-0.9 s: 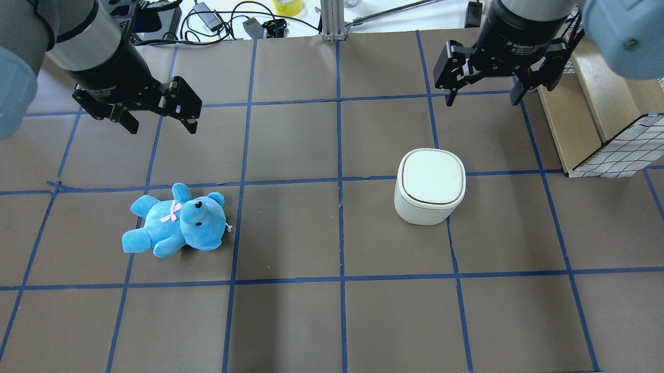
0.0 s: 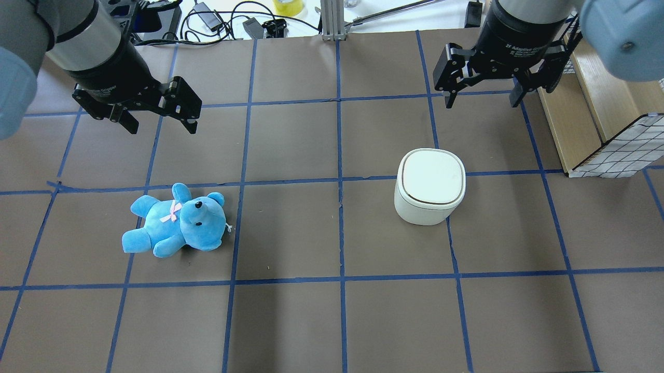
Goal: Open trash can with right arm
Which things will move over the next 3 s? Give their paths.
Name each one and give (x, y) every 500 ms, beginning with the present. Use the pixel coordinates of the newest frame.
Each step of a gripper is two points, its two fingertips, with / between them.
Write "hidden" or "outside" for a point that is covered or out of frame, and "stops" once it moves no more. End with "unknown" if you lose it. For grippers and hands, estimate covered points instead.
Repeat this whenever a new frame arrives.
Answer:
robot's right gripper: (451, 103)/(511, 102) (450, 102)/(511, 102) (448, 109)/(502, 109) (454, 150)/(458, 150) (449, 173)/(449, 173) (447, 183)/(447, 183) (443, 149)/(461, 149)

